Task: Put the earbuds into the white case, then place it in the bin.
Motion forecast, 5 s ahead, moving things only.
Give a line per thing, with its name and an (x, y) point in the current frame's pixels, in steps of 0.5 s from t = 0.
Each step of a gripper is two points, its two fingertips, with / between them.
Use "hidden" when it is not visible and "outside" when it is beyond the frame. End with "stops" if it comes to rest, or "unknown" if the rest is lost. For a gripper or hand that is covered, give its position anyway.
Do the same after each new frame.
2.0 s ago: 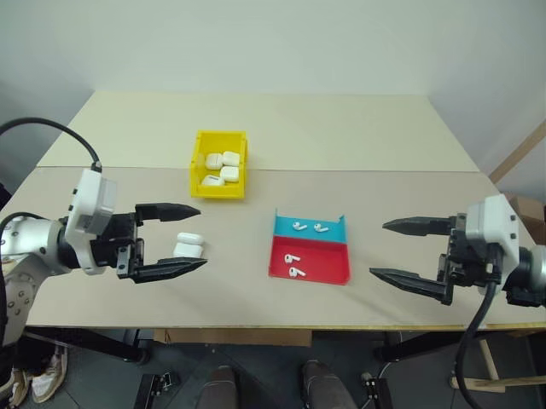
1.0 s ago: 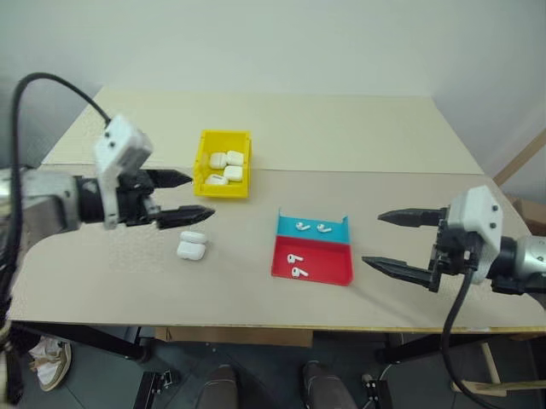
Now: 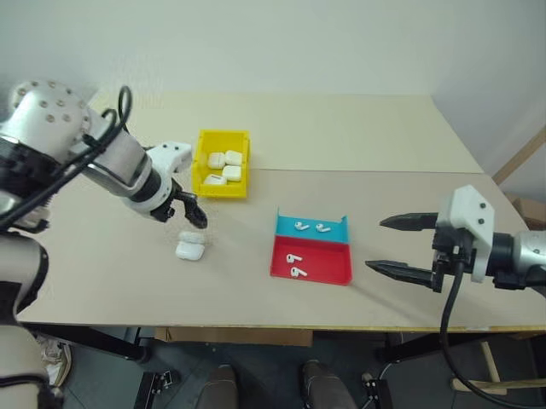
white earbud charging case: (191, 246) (191, 246) (191, 246) (191, 246) (191, 246) (191, 246) (192, 246) (198, 246) hidden (232, 164) (225, 215)
left gripper: (175, 215)/(205, 227) (171, 233)/(203, 239) (174, 238)/(210, 244) (178, 242)/(215, 247) (178, 244)/(217, 248) (179, 246)/(218, 249) (181, 246)/(218, 250) (184, 241)/(213, 243) (190, 206)/(217, 213) (222, 165)/(246, 186) (236, 199)/(238, 239)
right gripper: (379, 223)/(364, 262) (381, 223)/(369, 264) (380, 225)/(369, 266) (380, 226)/(369, 267) (380, 228)/(369, 269) (380, 230)/(369, 271) (382, 228)/(371, 269) (383, 224)/(372, 266) (381, 221)/(370, 262) (364, 216)/(353, 258) (345, 223)/(337, 265)

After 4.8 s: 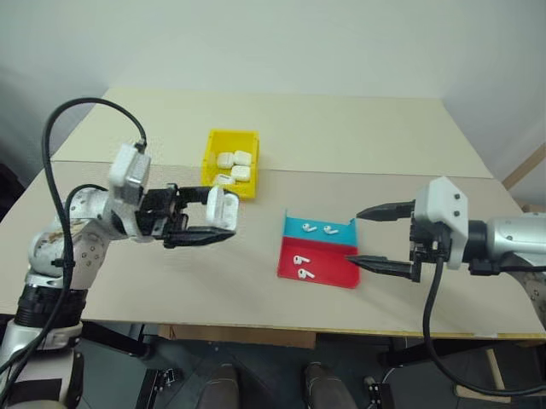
white earbud charging case: (223, 210) (229, 222) (218, 218) (224, 230) (227, 236) (228, 236) (227, 237) (220, 230) (230, 220) (240, 210) (246, 204)
white earbud: (300, 273) (300, 273) (300, 273) (300, 273) (300, 273) (300, 273) hidden (294, 250) (277, 222) (260, 195) (253, 179)
left gripper: (229, 194)/(236, 233) (247, 206)/(241, 248) (237, 203)/(233, 245) (243, 214)/(238, 257) (246, 220)/(242, 263) (247, 220)/(242, 263) (245, 221)/(241, 263) (239, 214)/(236, 256) (245, 206)/(245, 245) (251, 198)/(253, 235) (255, 193)/(259, 228)
right gripper: (356, 216)/(345, 257) (329, 234)/(326, 276) (314, 244)/(309, 269) (304, 256)/(301, 277) (299, 265)/(298, 282) (298, 267)/(298, 281) (298, 271)/(298, 278) (292, 248)/(290, 254) (274, 219)/(270, 227) (256, 191)/(251, 200) (248, 172)/(242, 184)

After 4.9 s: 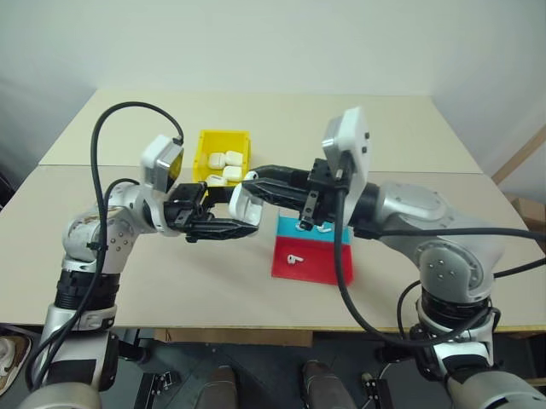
white earbud charging case: (246, 204) (248, 202) (250, 200) (248, 196) (241, 192) (238, 195) (233, 200) (227, 202) (224, 202) (232, 190) (245, 180)
white earbud: (252, 178) (256, 181) (260, 183) (258, 186) (251, 186) (247, 189) (241, 193) (235, 194) (232, 195) (240, 183) (252, 173)
white earbud: (323, 228) (323, 228) (323, 228) (323, 228) (323, 228) (323, 228) (321, 228) (319, 228) (319, 228) (313, 174) (285, 169)
left gripper: (254, 193)/(258, 228) (256, 191)/(261, 227) (258, 189)/(264, 225) (261, 186)/(262, 221) (257, 181)/(254, 216) (254, 184)/(253, 220) (248, 188)/(250, 224) (241, 190)/(245, 225) (238, 190)/(243, 225) (246, 179)/(249, 213) (256, 170)/(261, 202)
right gripper: (247, 173)/(241, 183) (252, 170)/(243, 185) (257, 167)/(245, 187) (265, 163)/(246, 197) (286, 152)/(270, 184) (307, 178)/(303, 202) (313, 213)/(319, 228) (315, 221)/(321, 233) (315, 223)/(319, 231) (311, 171)/(308, 180) (285, 164)/(279, 173)

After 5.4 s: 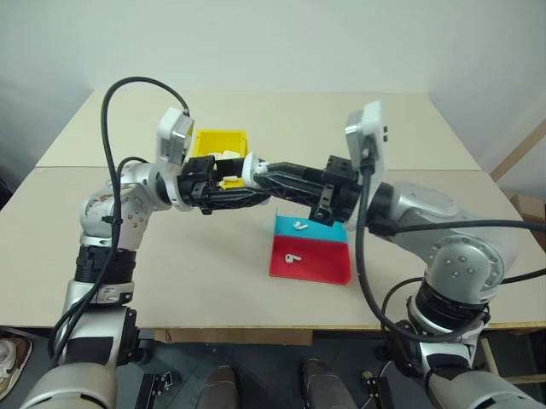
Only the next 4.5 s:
white earbud charging case: (256, 174) (257, 174) (262, 178) (280, 194) (278, 193) (273, 181) (273, 186) (266, 174) (233, 140) (230, 145)
white earbud: (262, 167) (264, 168) (270, 172) (288, 188) hidden hidden hidden hidden hidden hidden
white earbud: (258, 176) (262, 180) (268, 186) (285, 202) hidden hidden hidden hidden hidden hidden
left gripper: (265, 164)/(270, 195) (267, 164)/(271, 196) (272, 167)/(275, 200) (290, 183)/(289, 216) (283, 183)/(285, 213) (277, 173)/(282, 202) (278, 178)/(282, 206) (269, 166)/(277, 193) (228, 137)/(247, 151) (222, 142)/(239, 148)
right gripper: (259, 169)/(253, 177) (277, 177)/(270, 190) (290, 178)/(284, 193) (260, 163)/(261, 167) (277, 179)/(278, 184) (291, 176)/(292, 181) (284, 174)/(285, 179) (285, 193)/(285, 198) (301, 192)/(301, 195) (309, 187)/(309, 191)

